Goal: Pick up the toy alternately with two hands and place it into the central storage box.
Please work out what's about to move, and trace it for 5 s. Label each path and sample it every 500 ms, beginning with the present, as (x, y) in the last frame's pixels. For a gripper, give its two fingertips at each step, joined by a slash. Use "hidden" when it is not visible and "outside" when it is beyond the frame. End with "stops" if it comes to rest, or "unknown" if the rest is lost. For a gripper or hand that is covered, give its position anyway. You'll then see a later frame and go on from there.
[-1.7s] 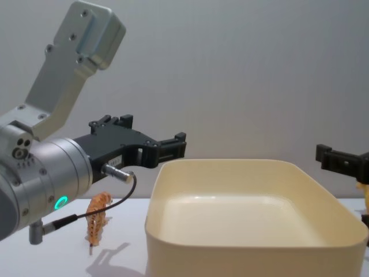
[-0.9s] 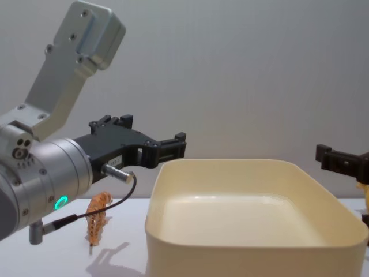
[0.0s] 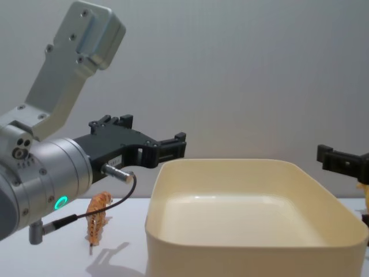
black toy boar: (367, 226) (367, 226) (367, 226) (367, 226) (367, 226) (367, 216) (368, 174) (368, 132) (346, 111) (292, 124) (252, 205)
right gripper: (320, 154)/(368, 149) outside outside outside outside outside outside outside outside (274, 140)/(284, 137) (240, 147)/(271, 144)

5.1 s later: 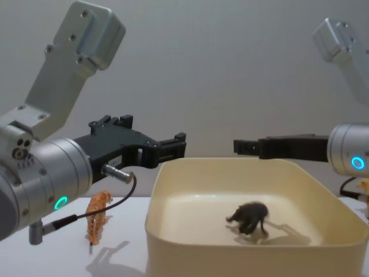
black toy boar: (250, 218) (262, 223) stops
yellow toy sheep: (367, 196) (367, 196) (367, 196) (367, 196) (367, 196) (367, 196) (367, 196) (367, 195) (366, 188) (366, 156) (347, 125)
right gripper: (236, 147)/(270, 144) (269, 128)/(300, 127) (339, 119)/(368, 119) outside outside outside (358, 199)/(368, 195) (358, 203)/(368, 200) (362, 197)/(368, 194) (363, 165)/(368, 163) (338, 128)/(349, 126)

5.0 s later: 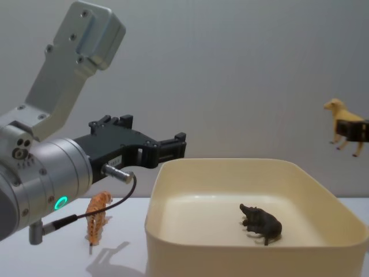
yellow toy sheep: (347, 125) (278, 133) (228, 184) (187, 224) stops
left gripper: (128, 121)/(182, 140) (128, 121)/(182, 140) (128, 121)/(182, 140) (128, 121)/(182, 140) (128, 122)/(181, 141) (120, 131)/(173, 147) (94, 152)/(148, 162) (85, 173)/(137, 180) (76, 193)/(126, 197) (74, 209)/(116, 211) (84, 217)/(105, 218)
right gripper: (338, 128)/(349, 126) (272, 135)/(284, 134) (259, 131)/(280, 130) (259, 122)/(287, 120) (305, 93)/(334, 92) (322, 82)/(352, 81) (327, 79)/(356, 78) stops

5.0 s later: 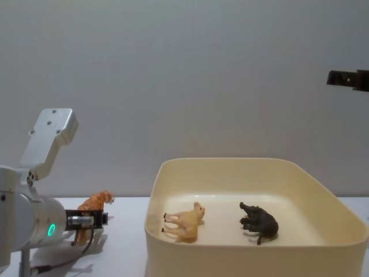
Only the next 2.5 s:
orange toy tiger: (91, 215) (85, 203) (99, 161) (140, 139) (186, 126) (218, 180)
left gripper: (84, 217)/(105, 218) (84, 208)/(97, 210) (97, 168)/(110, 171) (136, 146)/(147, 151) (179, 128)/(193, 135) (201, 116)/(230, 131)

